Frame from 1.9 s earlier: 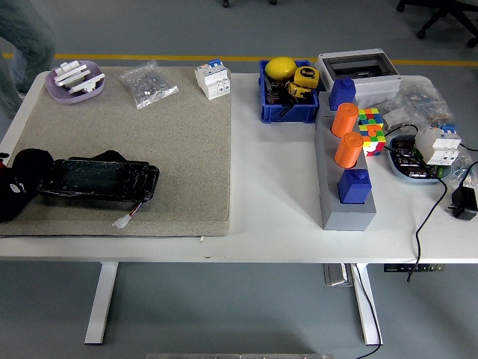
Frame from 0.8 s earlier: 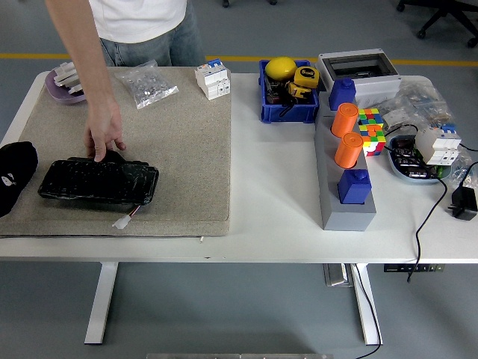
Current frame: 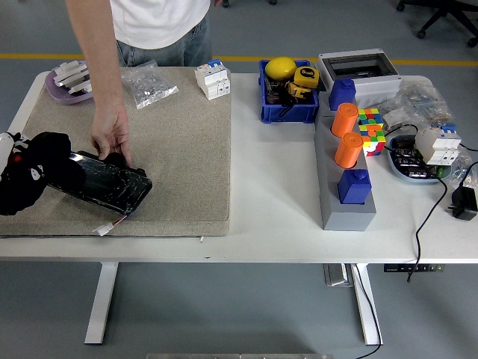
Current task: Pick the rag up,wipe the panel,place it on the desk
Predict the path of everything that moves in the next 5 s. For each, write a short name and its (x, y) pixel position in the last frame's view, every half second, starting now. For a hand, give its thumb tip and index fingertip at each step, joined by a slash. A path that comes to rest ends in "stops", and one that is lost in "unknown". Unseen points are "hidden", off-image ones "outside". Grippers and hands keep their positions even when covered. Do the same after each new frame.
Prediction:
black rag: (33, 172) (52, 174) (91, 192) (115, 204) (112, 201) (84, 189) (52, 182) (35, 178) (50, 181) (84, 195) (108, 209)
left robot hand: (34, 166)/(35, 147) (55, 169)/(59, 147) (93, 188)/(103, 165) (116, 200)/(129, 178) (113, 197)/(122, 175) (86, 185)/(91, 164) (55, 179)/(59, 157) (38, 175)/(42, 153) (53, 178)/(59, 156) (87, 192)/(96, 168) (111, 206)/(121, 182)

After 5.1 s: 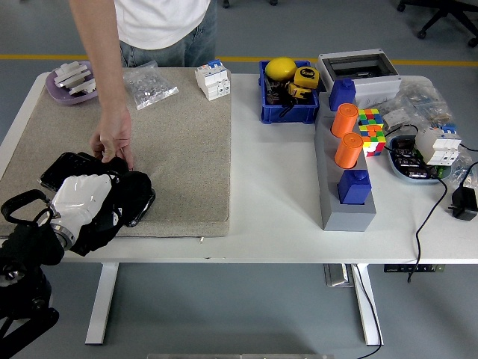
black rag: (111, 212) (119, 214) (109, 203) (64, 190) (35, 182) (31, 176) (55, 183) (93, 197) (124, 213) (111, 204) (78, 189)
left robot hand: (114, 209)/(124, 185) (122, 211)/(134, 186) (112, 201)/(121, 177) (67, 187)/(73, 162) (39, 178)/(44, 154) (35, 172)/(41, 149) (59, 179)/(66, 156) (97, 194)/(107, 170) (128, 210)/(141, 187) (114, 201)/(125, 177) (82, 187)/(89, 162)

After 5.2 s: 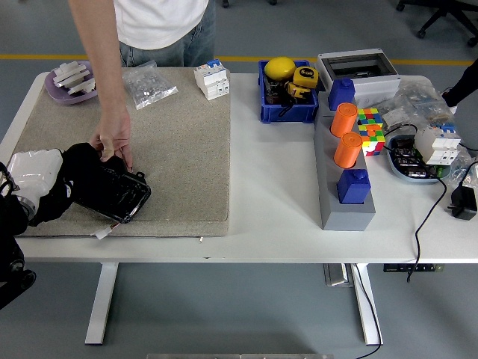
black rag: (63, 184) (35, 174) (4, 177) (0, 175) (4, 179) (11, 180) (14, 178) stops
left robot hand: (66, 181)/(72, 157) (40, 171)/(46, 147) outside outside outside (4, 177)/(7, 157) (4, 175)/(11, 153) (1, 169)/(15, 142) (0, 162)/(18, 132) (0, 156)/(24, 123) (0, 142)/(10, 104)
human hand: (103, 161)/(114, 159) (103, 159)/(114, 158) (105, 159)/(115, 158) (104, 159)/(115, 157) (105, 159)/(115, 157) (111, 151)/(118, 152) (112, 88)/(116, 100) outside outside outside outside

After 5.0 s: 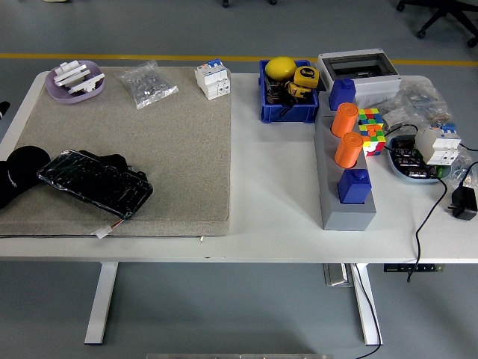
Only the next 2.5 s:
left robot hand: (0, 142)/(10, 104) (0, 146)/(11, 113) (0, 144)/(9, 110) (0, 146)/(12, 113) (0, 149)/(17, 113) (0, 153)/(22, 120)

